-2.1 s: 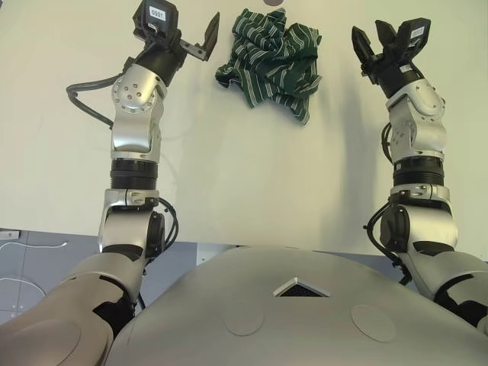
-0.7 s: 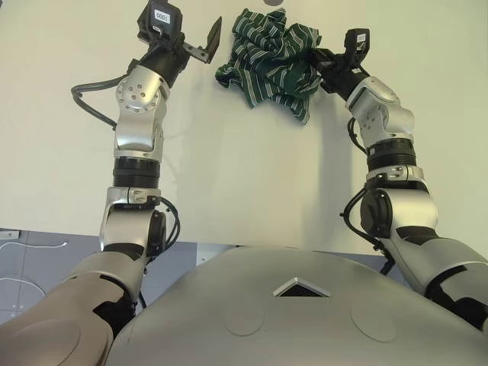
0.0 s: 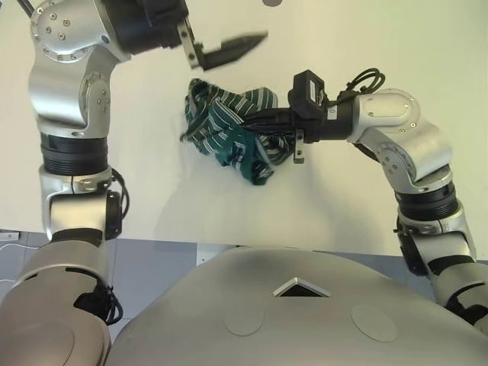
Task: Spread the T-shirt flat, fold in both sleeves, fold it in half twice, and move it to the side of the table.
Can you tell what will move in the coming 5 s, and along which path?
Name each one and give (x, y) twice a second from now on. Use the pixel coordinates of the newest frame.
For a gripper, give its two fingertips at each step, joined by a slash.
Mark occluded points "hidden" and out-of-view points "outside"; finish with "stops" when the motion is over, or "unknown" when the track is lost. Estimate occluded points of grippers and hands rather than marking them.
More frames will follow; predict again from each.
green striped T-shirt: (237, 128) (242, 129) (247, 130) (247, 118) (246, 88) (244, 82) (236, 79) (227, 75) (217, 71) (241, 52) (266, 43)
left gripper: (268, 34)/(231, 0) (258, 76)/(240, 50) (249, 118)/(248, 100) (247, 124)/(249, 119) outside outside outside outside outside outside outside
right gripper: (240, 124)/(243, 117) (251, 124)/(253, 118) (261, 124)/(263, 118) (278, 110)/(286, 96) (315, 73)/(341, 41) (277, 100)/(298, 68) (256, 98)/(273, 71) (243, 84)/(258, 63) (231, 71)/(242, 55) outside outside

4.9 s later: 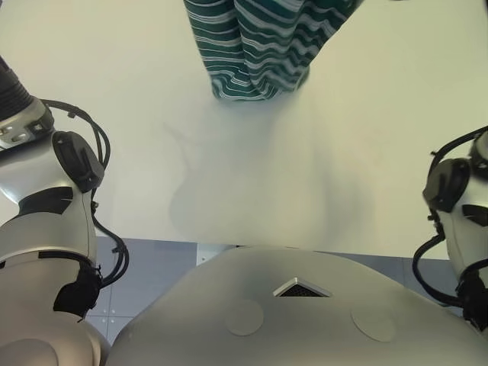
green striped T-shirt: (267, 34) (261, 78) (262, 97) (257, 95) (256, 97) (258, 108) (261, 124) (263, 139) (265, 146) stops
left gripper: outside outside (219, 0)/(215, 0) (188, 104)/(184, 86) (190, 161)/(186, 135) (192, 153)/(188, 133) (181, 124)/(176, 112) (170, 95)/(163, 91) (157, 80)/(149, 79) (144, 73)/(134, 72) (159, 89)/(152, 88)
right gripper: outside outside (319, 5)/(322, 0) (318, 103)/(320, 87) (312, 167)/(312, 145) (319, 163)/(322, 144) (336, 129)/(345, 115) (354, 95)/(368, 86) (359, 84)/(372, 78) (356, 90)/(363, 83) (354, 85)/(359, 80)

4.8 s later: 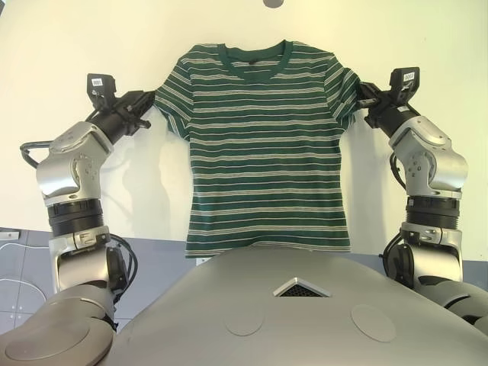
green striped T-shirt: (265, 146) (265, 146) (267, 152) (266, 152) (266, 152) (266, 152) (266, 148) (268, 128) (270, 109) (270, 99) (268, 95)
left gripper: (156, 91)/(146, 91) (163, 86)/(160, 84) (239, 63)/(236, 60) (214, 139)/(211, 121) (198, 195)/(197, 173) (198, 224)/(199, 211) (198, 234)/(200, 230) (195, 175)/(196, 171) (192, 115)/(192, 111) (189, 69)/(183, 63) (185, 32)/(172, 21)
right gripper: (355, 88)/(360, 82) (353, 80)/(357, 76) (300, 68)/(303, 63) (322, 120)/(327, 103) (338, 162)/(343, 138) (346, 189)/(346, 165) (354, 199)/(350, 177) (357, 143)/(356, 128) (361, 88)/(362, 79) (339, 81)/(343, 70) (301, 106)/(307, 88)

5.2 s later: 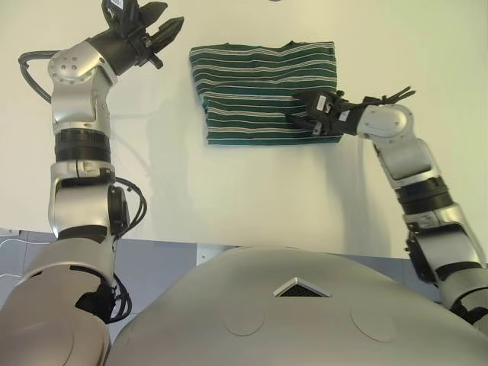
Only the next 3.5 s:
green striped T-shirt: (267, 94) (286, 109) (298, 118) (298, 119) (298, 118) (302, 86) (314, 71) (325, 64)
left gripper: (184, 18)/(167, 5) (218, 84)/(207, 65) (234, 160)/(236, 140) (244, 180)/(253, 163) (249, 170)/(253, 162) (262, 77)/(261, 71) (262, 27)/(240, 24) (260, 0)/(216, 0)
right gripper: (286, 116)/(292, 95) (266, 133)/(272, 112) (303, 130)/(309, 107) (348, 164)/(347, 144) (346, 171)/(346, 163) (354, 90)/(355, 82) (332, 69)/(339, 59) (308, 69)/(321, 56)

